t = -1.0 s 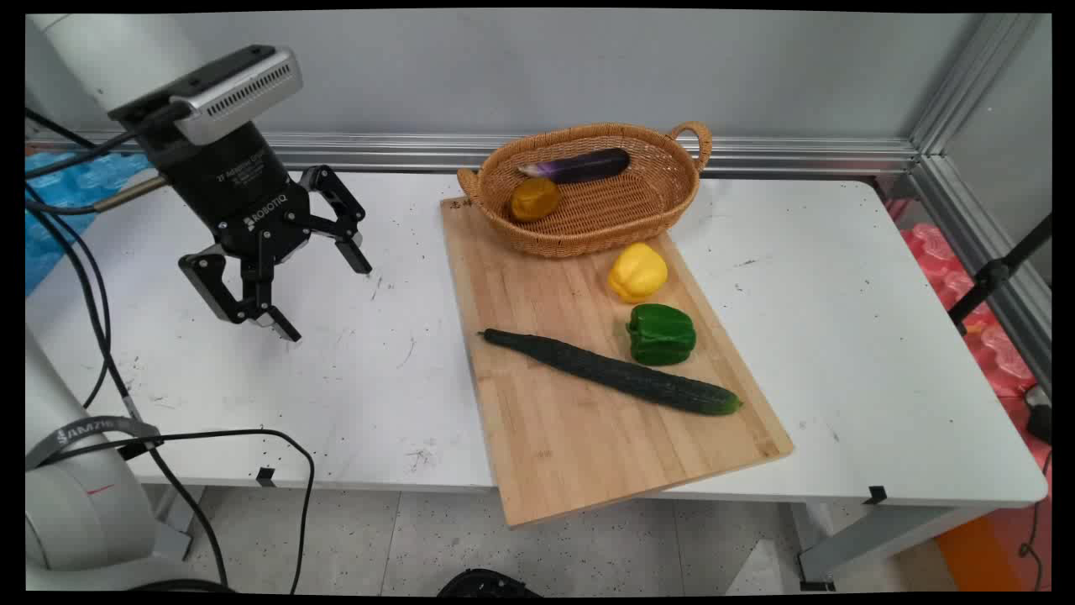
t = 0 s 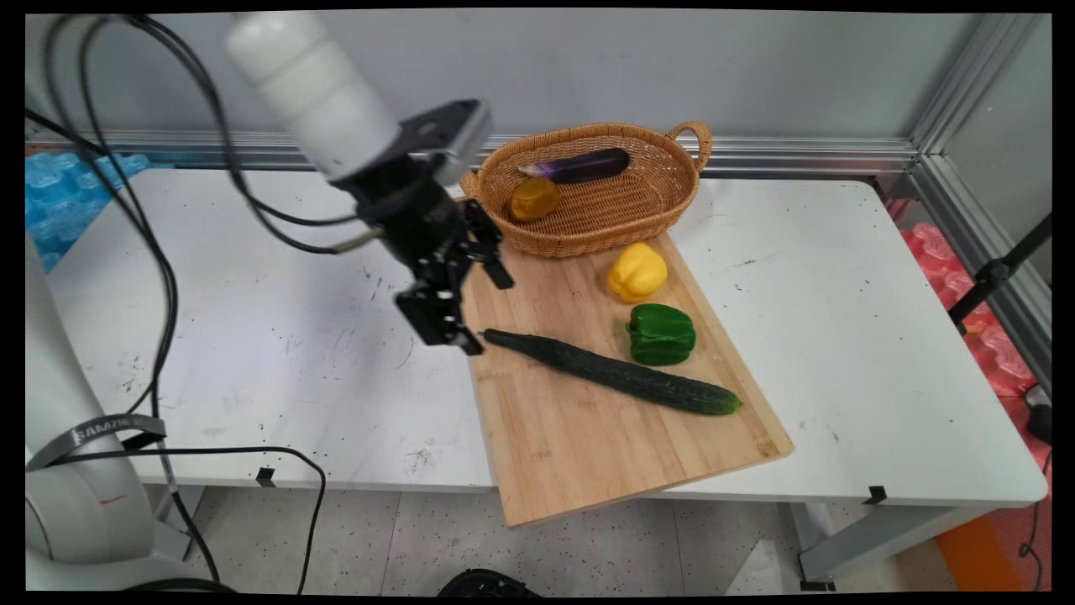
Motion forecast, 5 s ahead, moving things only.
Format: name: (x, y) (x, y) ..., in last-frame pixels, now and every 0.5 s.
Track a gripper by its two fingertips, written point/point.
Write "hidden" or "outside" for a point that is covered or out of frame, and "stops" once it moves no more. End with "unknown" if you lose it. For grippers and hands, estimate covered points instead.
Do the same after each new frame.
long dark green cucumber: (615, 373) (615, 373) (615, 373) (614, 370) (614, 364) (607, 342) (589, 269) (576, 203) (570, 156) (571, 144) (577, 166)
robot gripper: (477, 351)/(507, 286) (537, 366)/(561, 305) (579, 382)/(596, 322) (593, 383)/(606, 334) (596, 376)/(605, 342) (594, 354)/(600, 327) (581, 284)/(586, 257) (577, 218)/(577, 193) (580, 168)/(576, 146) (585, 152)/(579, 133) (594, 170)/(587, 152)

